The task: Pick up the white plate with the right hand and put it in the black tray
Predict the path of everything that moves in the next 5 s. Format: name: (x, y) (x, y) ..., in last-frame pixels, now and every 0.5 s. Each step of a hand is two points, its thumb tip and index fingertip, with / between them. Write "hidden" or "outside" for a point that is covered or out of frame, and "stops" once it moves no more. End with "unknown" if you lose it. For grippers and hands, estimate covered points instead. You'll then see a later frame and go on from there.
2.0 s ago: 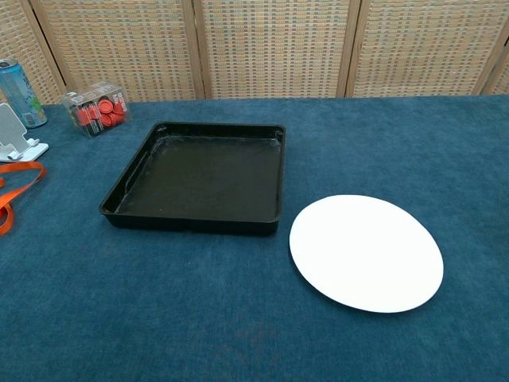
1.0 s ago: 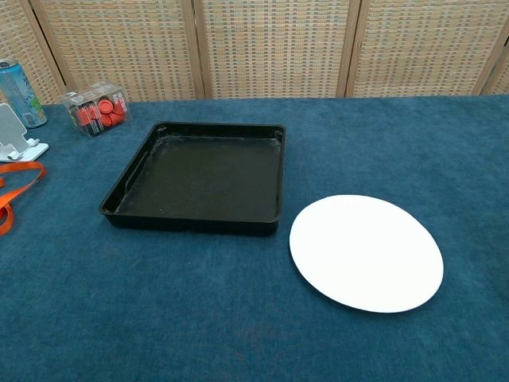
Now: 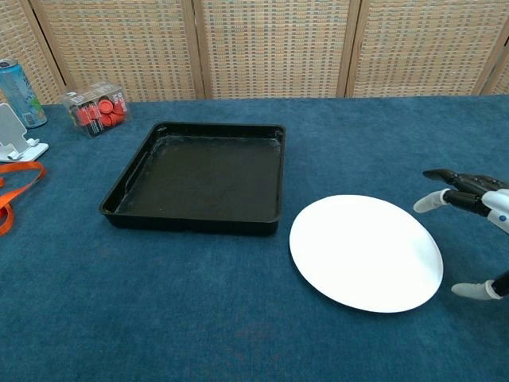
white plate: (366, 253) (366, 253) (366, 253) (367, 251) (365, 250) (363, 251) (363, 252) (359, 248) (353, 238) (351, 231) (352, 227)
right robot hand: (454, 289)/(416, 208) (439, 292)/(404, 212) (429, 297)/(395, 217) (424, 300)/(391, 221) (424, 299)/(392, 222) (431, 298)/(397, 220) (427, 300)/(392, 222) (415, 299)/(383, 226) (407, 280)/(381, 222) (405, 268)/(386, 231) (402, 261)/(399, 244)

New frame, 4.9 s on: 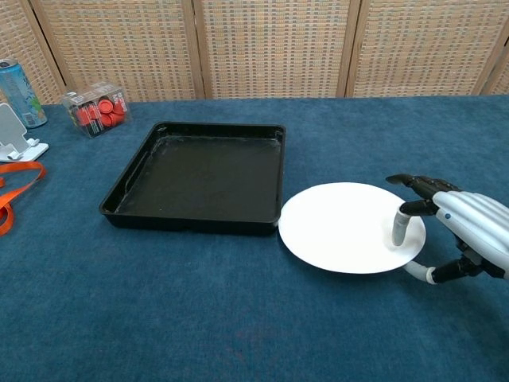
white plate: (352, 228) (352, 226) (360, 209) (395, 162) (394, 132) (337, 119) (277, 109) (227, 111) (197, 122) (191, 143) (200, 177)
right robot hand: (402, 262)/(397, 243) (403, 258)/(406, 247) (414, 239)/(420, 232) (443, 197)/(451, 193) (444, 166)/(453, 163) (389, 148)/(397, 144) (328, 134)/(334, 129) (275, 133)/(281, 127) (241, 142)/(247, 134) (231, 155)/(230, 139) (248, 168)/(226, 114)

